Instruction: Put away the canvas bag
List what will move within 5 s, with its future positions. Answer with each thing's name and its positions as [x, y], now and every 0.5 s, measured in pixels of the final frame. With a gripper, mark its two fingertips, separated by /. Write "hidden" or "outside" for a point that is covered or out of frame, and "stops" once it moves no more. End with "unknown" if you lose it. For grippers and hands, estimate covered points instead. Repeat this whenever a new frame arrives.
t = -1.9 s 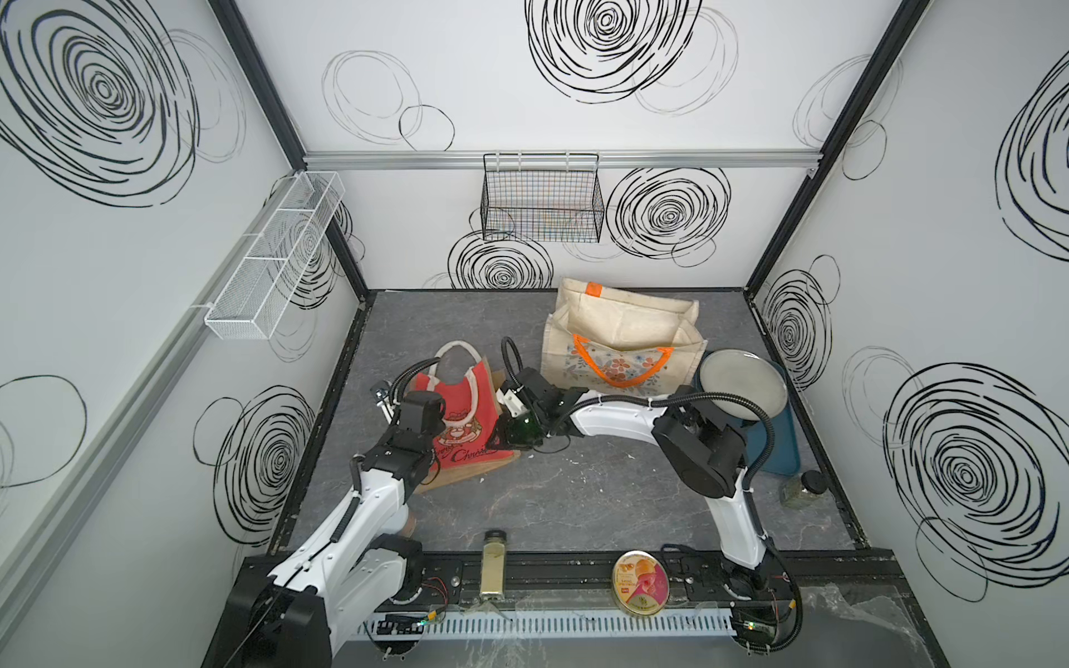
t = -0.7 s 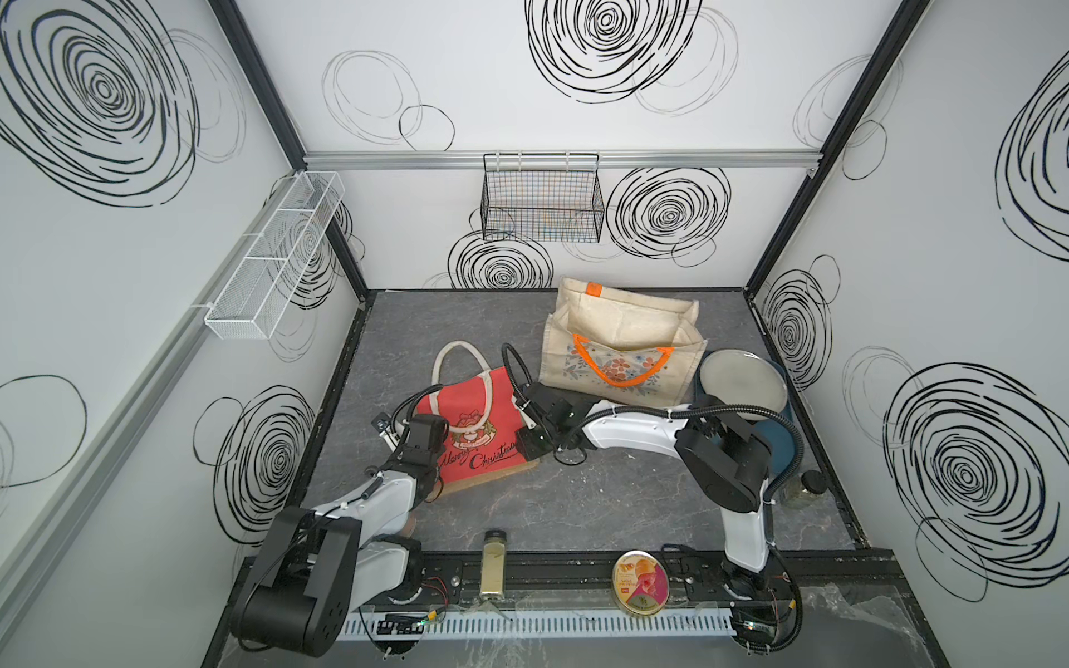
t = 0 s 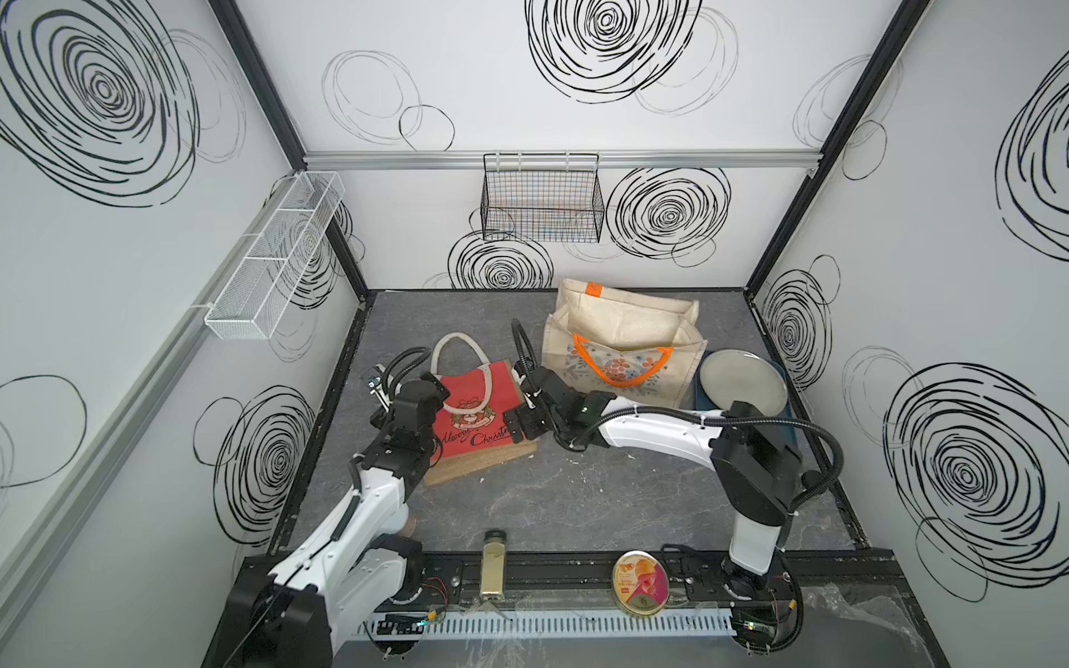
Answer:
robot's left gripper: [390, 400]/[423, 371] [454, 399]/[458, 396] [459, 437]/[459, 437] [450, 441]/[450, 441] [444, 440]/[444, 440] [442, 432]/[442, 432] [457, 439]/[457, 439] [454, 438]/[454, 438] [439, 435]/[439, 435] [440, 437]/[440, 437] [428, 439]/[429, 438]
robot's right gripper: [506, 419]/[541, 401] [486, 422]/[508, 405] [484, 442]/[489, 438] [510, 436]/[512, 434] [526, 427]/[527, 427] [513, 424]/[513, 424] [483, 434]/[484, 434] [525, 422]/[525, 422] [521, 413]/[522, 412] [506, 403]/[509, 402] [520, 422]/[521, 422]

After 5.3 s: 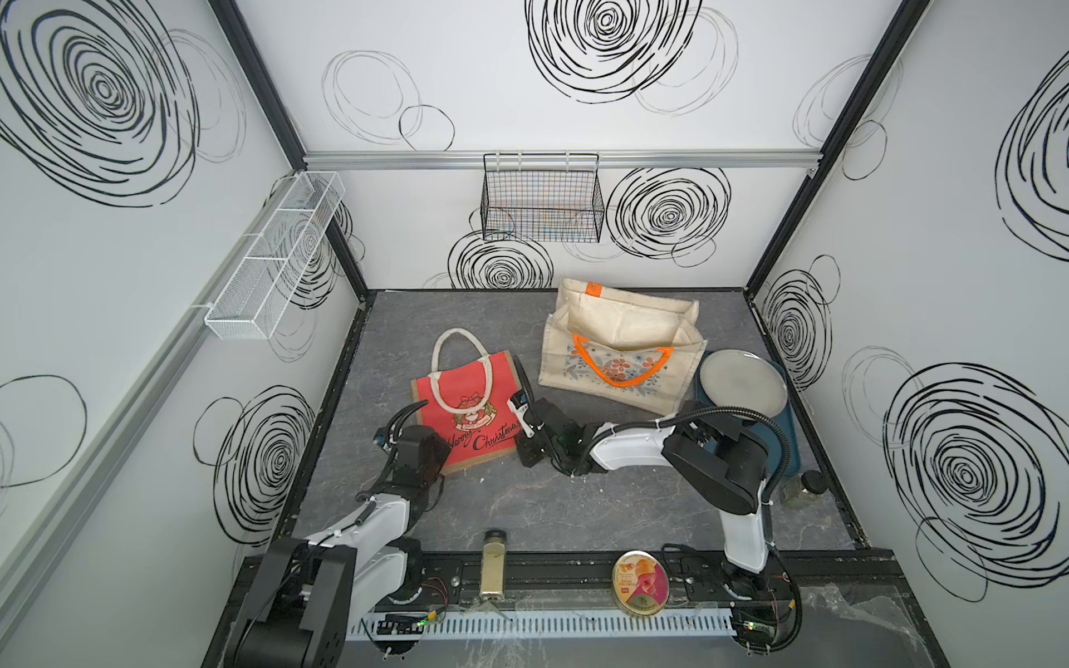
robot's left gripper: [438, 439]/[439, 438] [438, 442]/[446, 431] [443, 446]/[452, 431] [434, 433]/[455, 401] [443, 420]/[457, 389] [455, 410]/[460, 396] [465, 404]/[465, 404] [452, 345]/[452, 344] [446, 331]/[453, 312] [420, 356]/[438, 333] [438, 441]/[444, 431]
robot's right gripper: [517, 439]/[517, 438] [516, 437]/[516, 437] [509, 419]/[511, 417] [512, 430]/[516, 427] [499, 422]/[527, 406] [494, 428]/[503, 421] [496, 433]/[503, 428] [496, 435]/[503, 430] [496, 436]/[503, 430] [490, 436]/[519, 413] [506, 419]/[534, 404]

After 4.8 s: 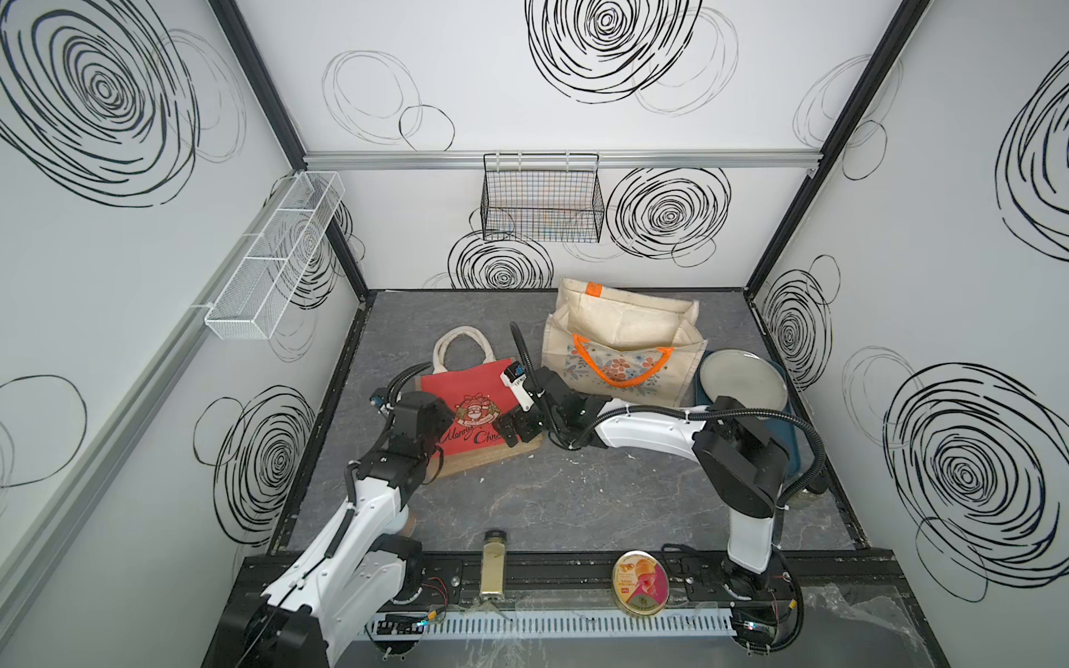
red tote bag with white handles: [476, 414] [472, 413] [454, 407] [432, 399] [418, 395] [412, 394] stops
robot's left gripper: [428, 417]/[442, 399] [440, 452]/[446, 444] [426, 442]/[429, 435] [403, 431]/[405, 423] [387, 427]/[388, 418] [380, 425]/[382, 415] [372, 420]/[384, 385] [367, 402]/[385, 365] [455, 343]/[486, 325] [520, 312]/[555, 313] [500, 315]/[533, 312]
robot's right gripper: [496, 422]/[526, 402] [515, 425]/[530, 417] [496, 434]/[507, 428] [470, 428]/[484, 420] [450, 423]/[467, 413] [447, 426]/[466, 413] [454, 425]/[486, 405] [460, 393]/[493, 369] [538, 320]/[577, 301] [598, 304]/[634, 288] [572, 331]/[592, 315]

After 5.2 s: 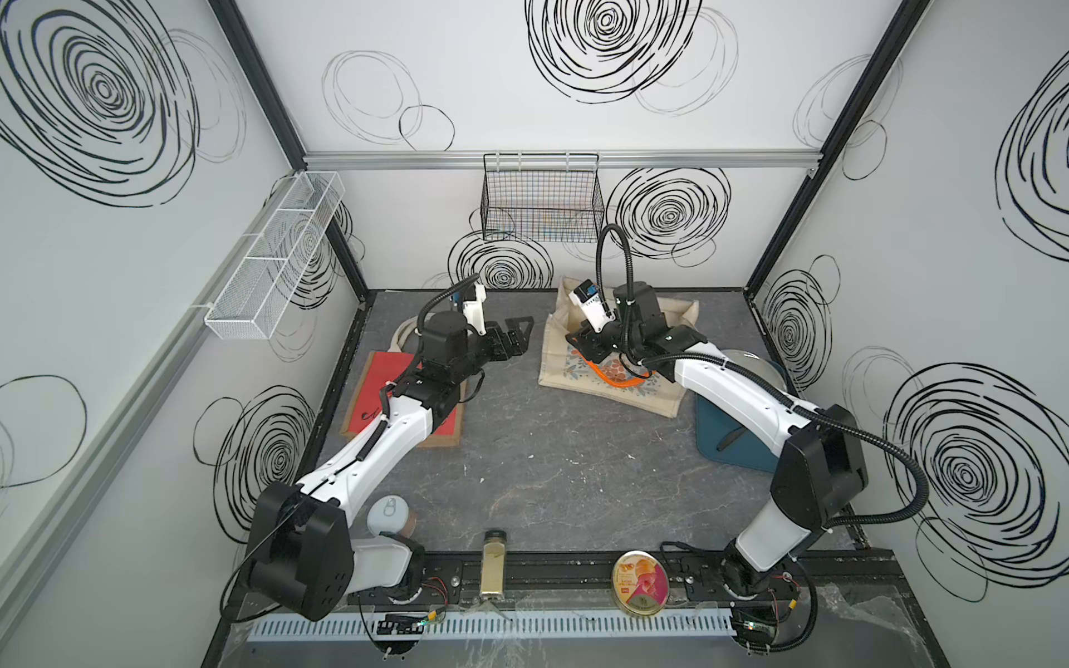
beige canvas bag with orange handles: [620, 347] [617, 359] [614, 370] [613, 386] [613, 387] [613, 387] [614, 393] stops
robot's left gripper: [499, 323]/[532, 320] [491, 328]/[524, 326] [480, 336]/[516, 340] [508, 368]/[540, 391] [524, 374]/[552, 410] [550, 373]/[565, 400] [563, 381]/[566, 387] [564, 388]/[565, 389] [559, 386]/[565, 398] [525, 316]/[546, 345] [530, 327]/[546, 357]
robot's right gripper: [568, 336]/[583, 324] [571, 330]/[573, 328] [569, 359]/[570, 357] [571, 390]/[572, 387] [576, 399]/[595, 368] [591, 376]/[620, 352] [594, 367]/[625, 345] [577, 402]/[595, 372] [592, 391]/[593, 389] [590, 392]/[590, 391] [589, 398]/[589, 397]

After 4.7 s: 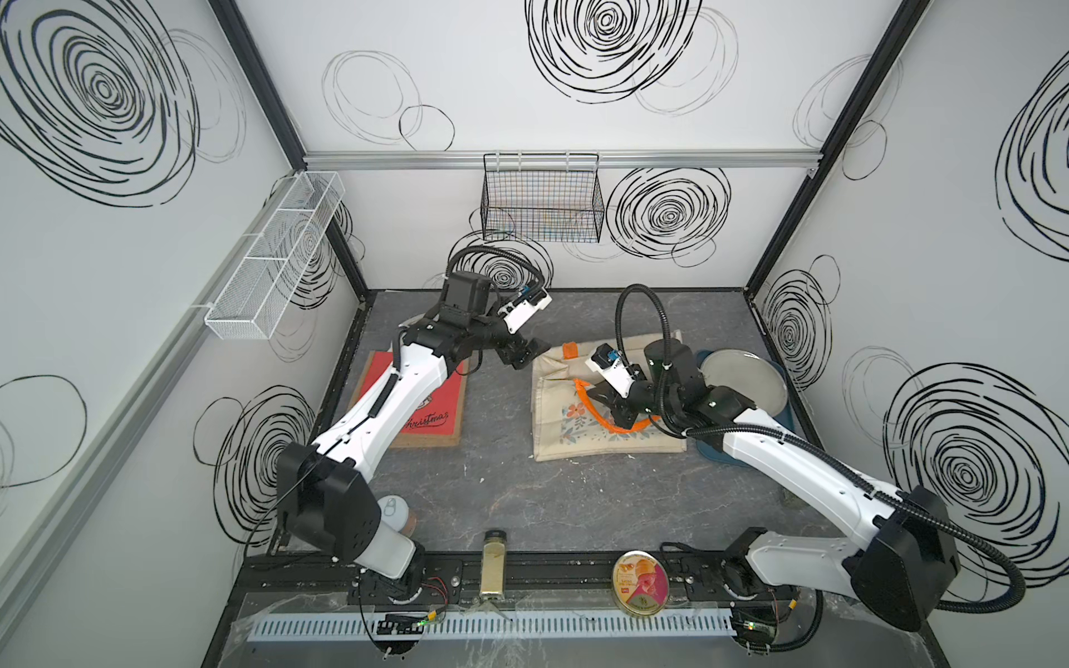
robot's left gripper: [530, 316]/[550, 346] [531, 327]/[546, 358] [528, 335]/[543, 368] [552, 355]/[555, 364] [548, 356]/[556, 375] [555, 357]/[567, 382] [556, 367]/[561, 378] [553, 377]/[555, 381] [550, 384]/[551, 387] stops
robot's right gripper: [588, 393]/[588, 393] [589, 397]/[590, 397] [589, 398]/[589, 397] [590, 393]/[592, 391] [588, 389]/[593, 382] [586, 385]/[592, 378] [585, 381]/[598, 367] [595, 366]/[611, 333] [569, 387]/[574, 350] [571, 373]/[571, 372] [582, 379]/[587, 358]

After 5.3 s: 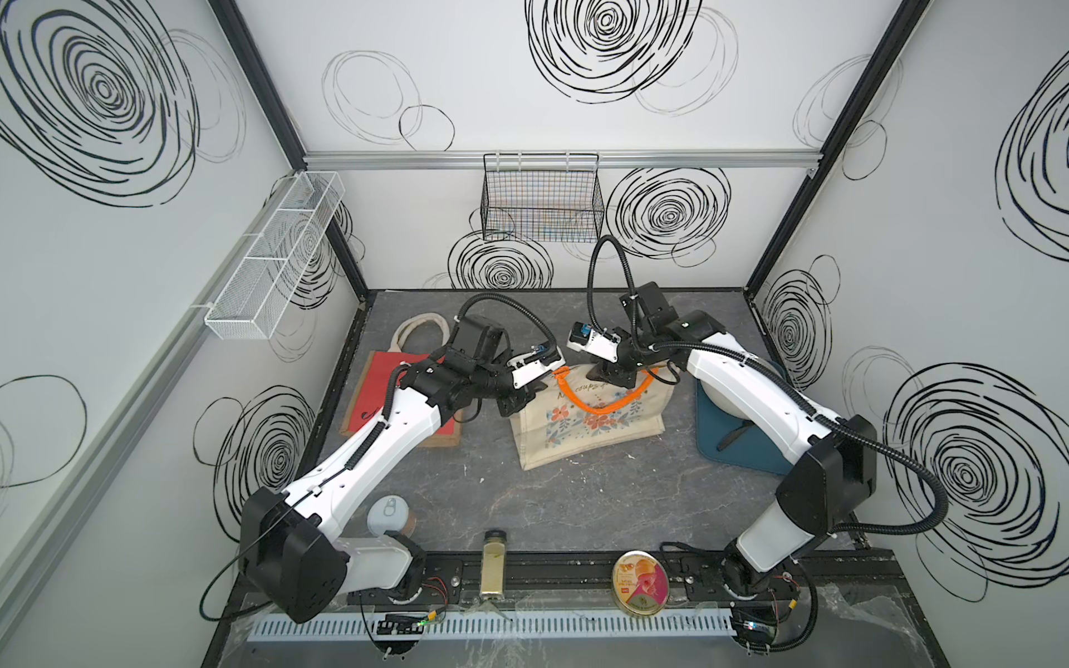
beige canvas bag with orange handles: [590, 407] [586, 406] [583, 407] [573, 407] [570, 404] stops
robot's left gripper: [545, 382]/[546, 385] [545, 380]/[547, 383] [545, 377]/[546, 381] [527, 354]/[541, 381] [549, 310]/[571, 355] [569, 327]/[583, 368] [597, 329]/[607, 365] [602, 344]/[608, 367] [601, 356]/[606, 372] [603, 359]/[605, 364] [596, 354]/[600, 363]
robot's right gripper: [590, 377]/[593, 361] [607, 365]/[609, 360] [619, 364]/[619, 363] [601, 377]/[601, 376] [587, 377]/[595, 361] [595, 371]/[608, 348] [620, 377]/[636, 354] [603, 426]/[610, 413] [600, 396]/[604, 392] [606, 375]/[610, 372] [605, 375]/[610, 372]

